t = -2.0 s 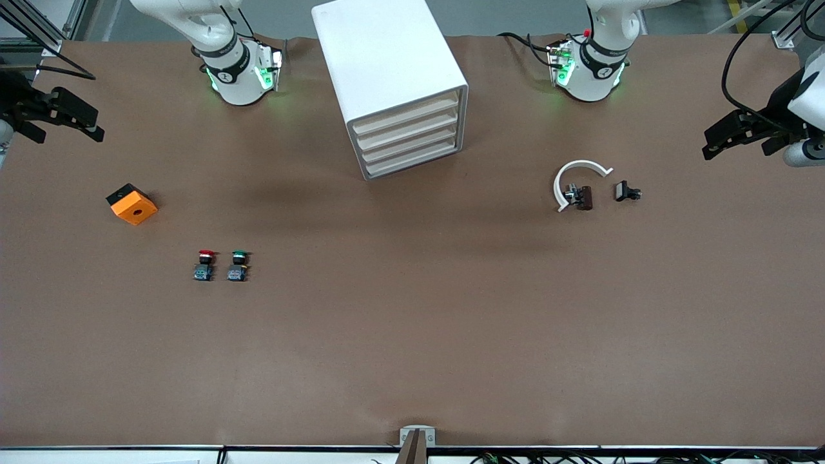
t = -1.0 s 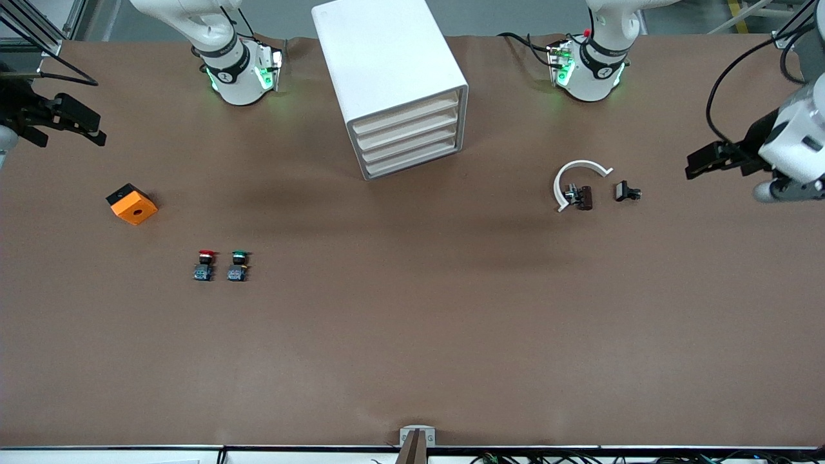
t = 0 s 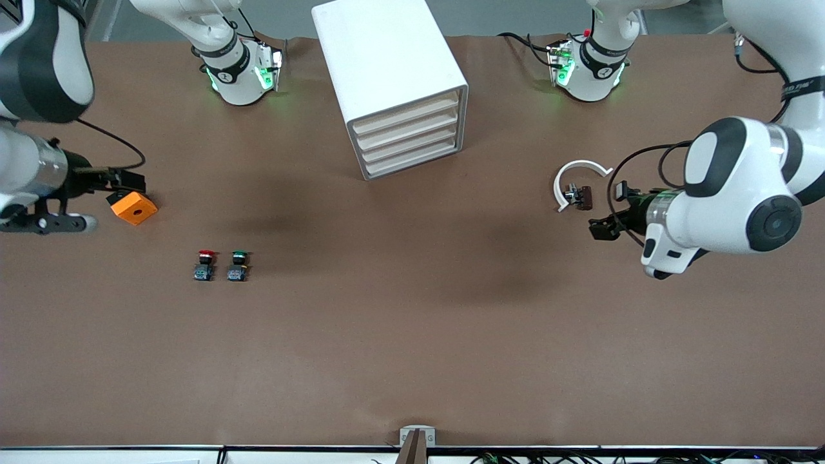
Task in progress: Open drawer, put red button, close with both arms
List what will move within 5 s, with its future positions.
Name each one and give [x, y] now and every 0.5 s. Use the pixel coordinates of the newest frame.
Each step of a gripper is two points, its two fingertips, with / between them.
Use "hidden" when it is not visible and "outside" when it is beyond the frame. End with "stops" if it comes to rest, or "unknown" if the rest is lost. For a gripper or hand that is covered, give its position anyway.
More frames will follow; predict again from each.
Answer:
red push button: [205, 266] [205, 266] [205, 266] [205, 266] [205, 266] [205, 266] [202, 264] [198, 260] [193, 257] [187, 246] [188, 221]
white cabinet drawer: [396, 95] [396, 95] [396, 95] [396, 95] [396, 95] [396, 95] [399, 102] [404, 115] [410, 128] [419, 150] [421, 157]
robot's left gripper: [593, 223]/[627, 202] [545, 228]/[569, 195] [510, 218]/[521, 182] [484, 202]/[495, 169] [443, 173]/[447, 143] [423, 160]/[424, 135] [413, 143]/[412, 124] [411, 131]/[410, 126] [417, 144]/[417, 140] [438, 185]/[437, 181] [447, 209]/[445, 193]
robot's right gripper: [94, 187]/[142, 187] [122, 216]/[165, 216] [150, 239]/[188, 238] [168, 263]/[203, 262] [178, 267]/[212, 266] [181, 263]/[215, 262] [191, 264]/[209, 263] [193, 264]/[208, 263] [190, 263]/[205, 262] [176, 245]/[193, 243] [180, 217]/[197, 217]

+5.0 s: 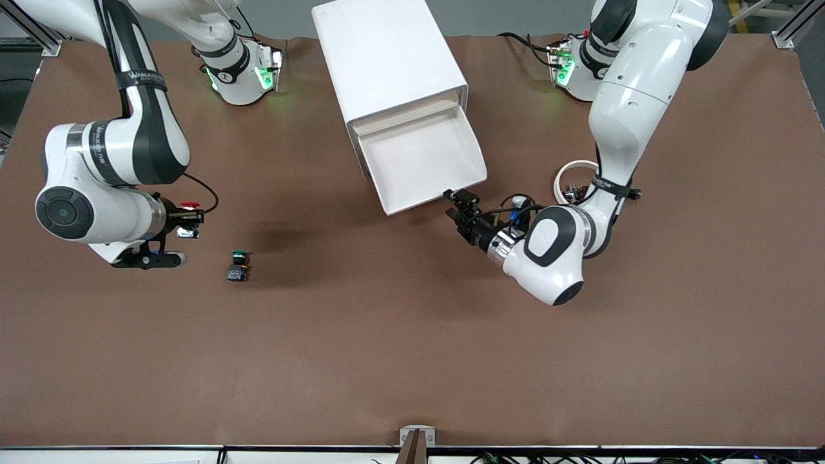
red push button: [188, 220] [212, 206] [261, 180] [313, 156] [370, 142] [399, 169] [412, 172] [420, 178] stops
robot's left gripper: [447, 210]/[445, 193] [488, 255]/[484, 224] [543, 280]/[542, 243] [581, 290]/[582, 248] [590, 291]/[603, 252] [592, 285]/[616, 254] [582, 280]/[608, 251] [567, 275]/[595, 246] [552, 271]/[581, 244] [549, 265]/[579, 238] [541, 258]/[573, 232]
robot's right gripper: [180, 216]/[198, 216] [203, 201]/[220, 203] [245, 175]/[263, 180] [309, 141]/[325, 151] [365, 131]/[377, 144] [394, 159]/[402, 173] [410, 163]/[417, 177] [419, 167]/[425, 181] [420, 170]/[427, 185] [422, 157]/[437, 190] [395, 134]/[419, 167]

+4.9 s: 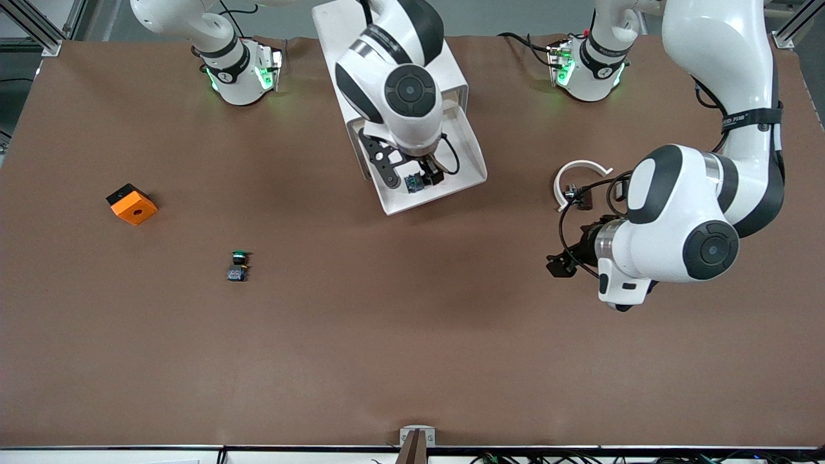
red push button: [421, 180] [421, 180] [421, 180] [421, 180] [420, 177] [415, 167] [410, 157] hidden hidden hidden hidden
white cabinet drawer: [421, 157] [421, 157] [421, 157] [421, 157] [420, 154] [415, 144] [410, 134] [405, 121] [399, 105] [396, 95] [396, 95]
robot's left gripper: [551, 259]/[581, 232] [496, 258]/[530, 238] [455, 244]/[490, 231] [424, 221]/[458, 214] [421, 208]/[455, 202] [419, 203]/[453, 197] [411, 188]/[445, 183] [399, 169]/[432, 165] [389, 151]/[422, 146] [387, 155]/[420, 148] [449, 240]/[481, 226]
robot's right gripper: [411, 140]/[431, 173] [325, 124]/[361, 152] [222, 136]/[267, 145] [167, 157]/[211, 156] [135, 160]/[179, 156] [122, 155]/[166, 150] [98, 141]/[144, 136] [60, 135]/[111, 132] [48, 136]/[100, 135] [25, 139]/[77, 141] [42, 144]/[95, 143]

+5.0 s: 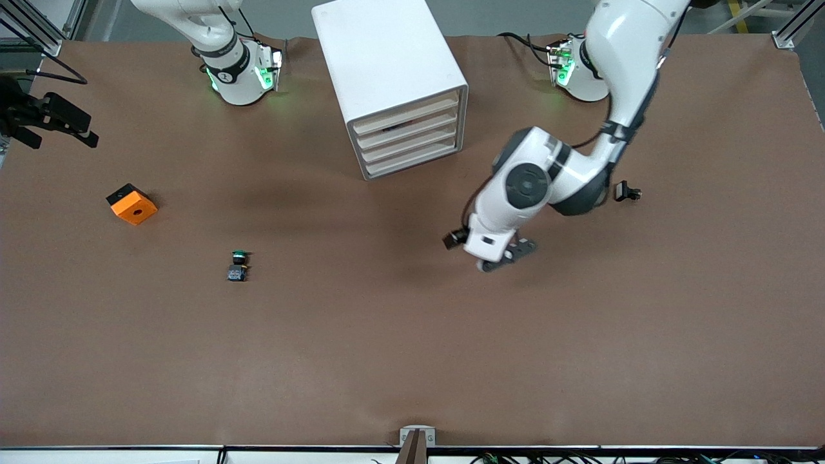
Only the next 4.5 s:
robot's left gripper: [450, 241]/[483, 227] [547, 264]/[582, 242] [648, 255]/[691, 233] [689, 188]/[740, 174] [695, 156]/[749, 148] [690, 148]/[745, 145] [685, 145]/[739, 145] [695, 147]/[750, 149] [703, 148]/[759, 151] [707, 148]/[763, 151]
robot's right gripper: [42, 144]/[95, 143] [45, 149]/[98, 148] [51, 152]/[105, 151] [58, 152]/[111, 152] [52, 154]/[105, 155] stops

